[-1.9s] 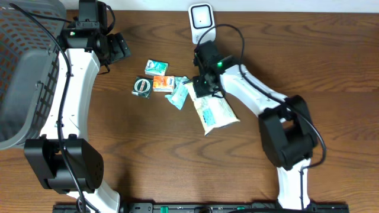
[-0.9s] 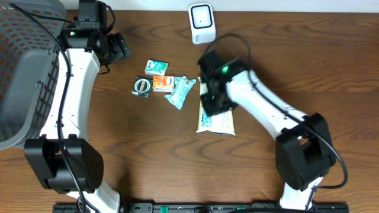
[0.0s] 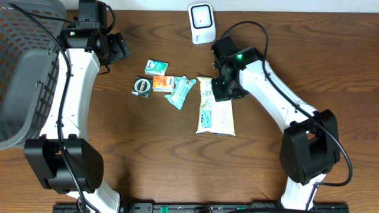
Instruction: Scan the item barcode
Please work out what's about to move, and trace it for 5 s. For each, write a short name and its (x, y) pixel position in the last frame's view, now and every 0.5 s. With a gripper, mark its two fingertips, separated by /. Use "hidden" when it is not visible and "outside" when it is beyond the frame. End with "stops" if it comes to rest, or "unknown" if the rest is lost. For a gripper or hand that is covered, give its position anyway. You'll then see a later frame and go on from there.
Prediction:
white and yellow snack bag: (216, 106) (216, 105) (220, 105) (223, 106) (227, 100) (231, 93) (233, 90) (235, 88) (236, 88) (233, 85) (229, 81)
right gripper: (217, 96)/(235, 93) (214, 107)/(230, 104) (215, 94)/(232, 91) (211, 119)/(229, 114) (220, 110)/(238, 106) (233, 89)/(251, 89) (237, 87)/(256, 89) (235, 82)/(253, 84) (239, 73)/(256, 79) (234, 75)/(246, 80) (227, 75)/(233, 79)

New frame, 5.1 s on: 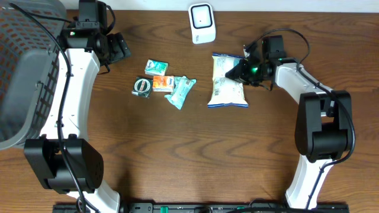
white and yellow snack bag: (228, 80) (222, 66) (217, 51) (211, 40) (207, 42) (208, 42) (236, 54) (242, 69) (235, 79) (231, 82) (226, 70)
right gripper: (226, 75)/(230, 79) (220, 61)/(224, 64) (215, 46)/(218, 50) (209, 35)/(212, 39) (204, 37)/(207, 41) (205, 37)/(208, 40) (233, 58)/(237, 60) (230, 77)/(236, 75) (222, 68)/(237, 66) (232, 63)/(252, 62) (226, 60)/(238, 60)

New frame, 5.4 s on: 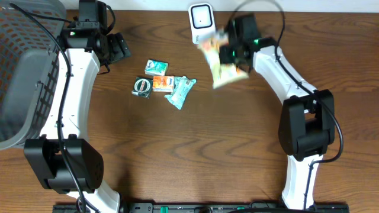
white and yellow snack bag: (223, 60) (212, 14) (212, 12) (252, 10) (340, 51) (349, 51) stops
light teal soft packet: (181, 92) (181, 92) (181, 92) (181, 92) (181, 92) (181, 92) (181, 92) (183, 91) (196, 88) (209, 82) (209, 82)
right gripper: (221, 57)/(227, 58) (215, 17)/(219, 18) (216, 19)/(220, 18) (256, 13)/(261, 15) (326, 41)/(343, 54) (284, 33)/(291, 39) (204, 62)/(212, 65) (180, 85)/(190, 88) (196, 89)/(204, 91) (214, 85)/(224, 85) (211, 92)/(228, 92)

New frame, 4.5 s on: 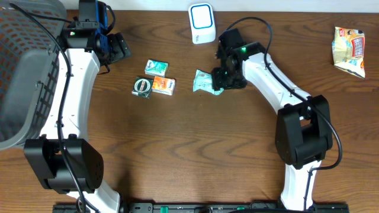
light teal soft packet: (209, 82) (209, 82) (210, 83) (211, 82) (211, 81) (214, 78) (219, 75) (223, 72) (215, 63) (204, 54) (211, 52)
right gripper: (214, 85)/(224, 85) (211, 92)/(228, 92) (235, 64)/(252, 70) (226, 66)/(238, 71) (217, 69)/(224, 73) (216, 68)/(222, 72) (218, 67)/(223, 70) (219, 65)/(223, 69) (210, 57)/(214, 61) (199, 46)/(202, 51) (206, 50)/(210, 53)

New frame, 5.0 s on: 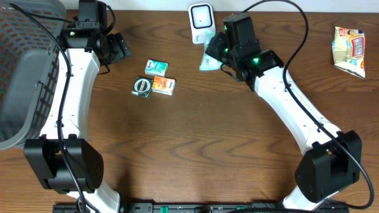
light teal soft packet: (211, 52) hidden hidden hidden hidden hidden (242, 78) (238, 79) (235, 80) (231, 82) (228, 83)
right gripper: (206, 50)/(210, 53) (222, 68)/(228, 68) (222, 72)/(233, 73) (219, 71)/(234, 75) (221, 71)/(236, 76) (231, 70)/(240, 75) (235, 71)/(241, 75) (229, 73)/(237, 75) (224, 75)/(234, 76) (221, 78)/(232, 78) (221, 82)/(233, 81)

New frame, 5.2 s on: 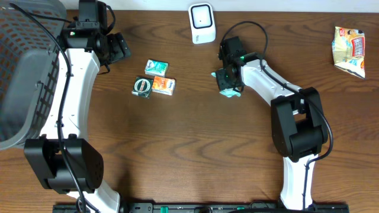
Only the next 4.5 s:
light teal soft packet: (227, 83) (220, 56) (207, 17) (197, 32) (197, 56) (197, 57) (198, 57) (197, 35) (197, 4) (199, 5)
right gripper: (221, 84)/(233, 83) (214, 59)/(224, 57) (204, 23)/(211, 21) (196, 23)/(205, 21) (191, 31)/(207, 33) (191, 52)/(207, 52) (197, 60)/(206, 54) (199, 41)/(203, 37) (197, 15)/(202, 12) (198, 15)/(202, 12)

